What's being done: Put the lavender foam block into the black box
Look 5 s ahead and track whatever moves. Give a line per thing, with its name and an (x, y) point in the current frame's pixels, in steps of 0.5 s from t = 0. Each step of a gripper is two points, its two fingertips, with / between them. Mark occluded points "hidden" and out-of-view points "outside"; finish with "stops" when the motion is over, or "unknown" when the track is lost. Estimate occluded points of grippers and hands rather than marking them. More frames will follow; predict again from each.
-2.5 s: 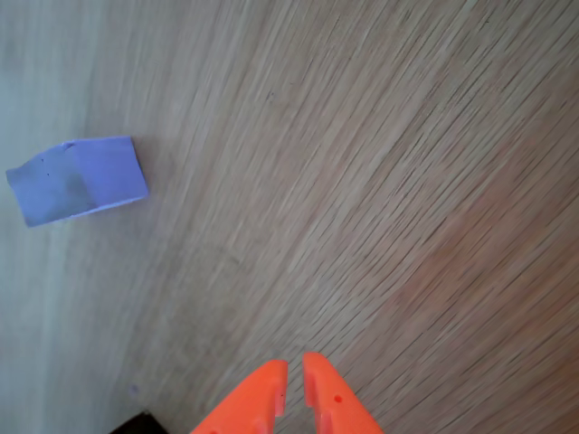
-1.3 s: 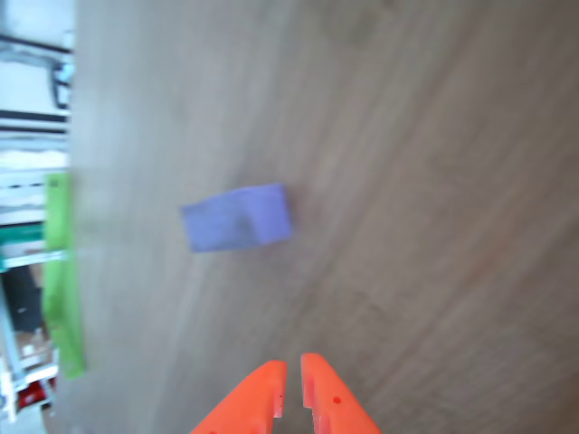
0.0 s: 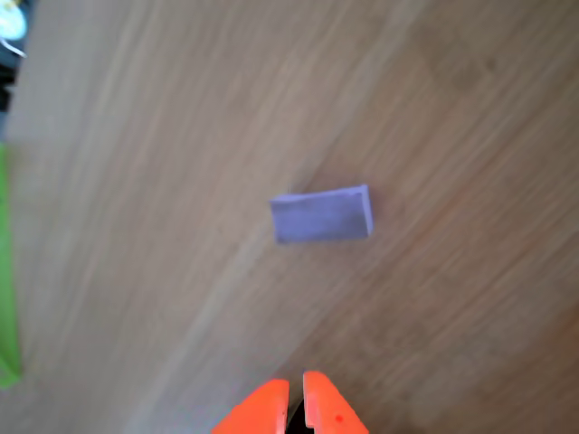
lavender foam block: (321, 214) (336, 201) (351, 189) (341, 188) (315, 196) (305, 192) (321, 169) (302, 197) (283, 224) (284, 242) (290, 258)
orange gripper: (284, 380)/(308, 372) (284, 388)/(308, 380) (283, 397)/(308, 389) (284, 392)/(309, 384) (285, 378)/(310, 370) (285, 367)/(311, 360) (284, 363)/(309, 354) (284, 366)/(309, 358) (283, 369)/(309, 362) (268, 366)/(308, 361) (249, 361)/(308, 360)

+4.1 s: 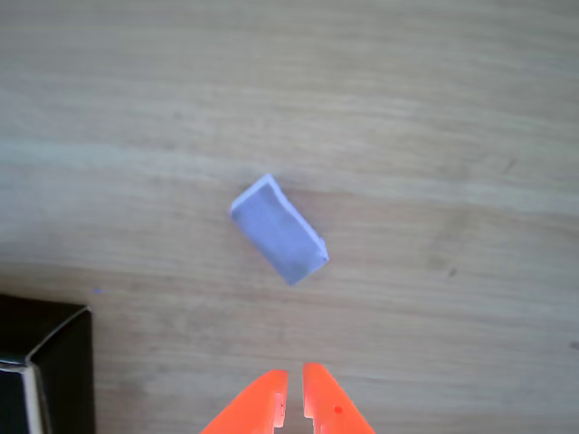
lavender foam block: (279, 230) (285, 245) (290, 258) (286, 260) (283, 259) (273, 255) (272, 232) (280, 198) (272, 194) (238, 235) (217, 254)
orange gripper: (283, 370)/(308, 363) (264, 365)/(308, 361) (218, 364)/(308, 360) (63, 379)/(308, 361) (51, 383)/(308, 362) (52, 383)/(308, 364) (62, 380)/(309, 362) (75, 375)/(311, 359) (82, 373)/(311, 359) stops

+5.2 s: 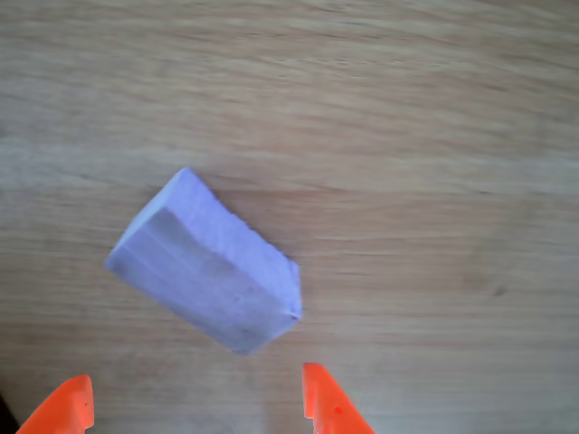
lavender foam block: (208, 261) (215, 301) (220, 323) (219, 315) (218, 308) (250, 288) (248, 300) (250, 319) (255, 337) (261, 354) (261, 349)
orange gripper: (86, 375)/(308, 363) (83, 377)/(308, 364) (84, 377)/(309, 364) (92, 374)/(310, 362) (99, 371)/(311, 360) (71, 376)/(311, 357) (71, 381)/(310, 363) (109, 383)/(310, 366) (153, 383)/(309, 366) (197, 383)/(308, 366) (197, 376)/(309, 359)

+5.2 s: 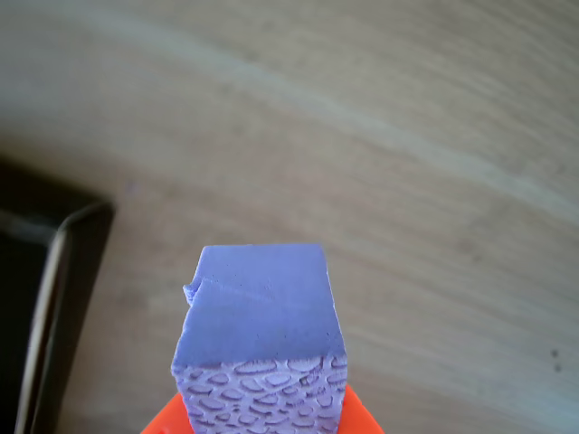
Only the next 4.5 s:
lavender foam block: (261, 347) (259, 346) (255, 322) (245, 264) (154, 172) hidden hidden hidden hidden hidden
orange gripper: (196, 373)/(309, 356) (195, 373)/(309, 355) (146, 388)/(308, 354) (24, 426)/(308, 354) (216, 375)/(309, 355) (273, 361)/(309, 355) (278, 362)/(309, 355) (282, 363)/(308, 354) stops

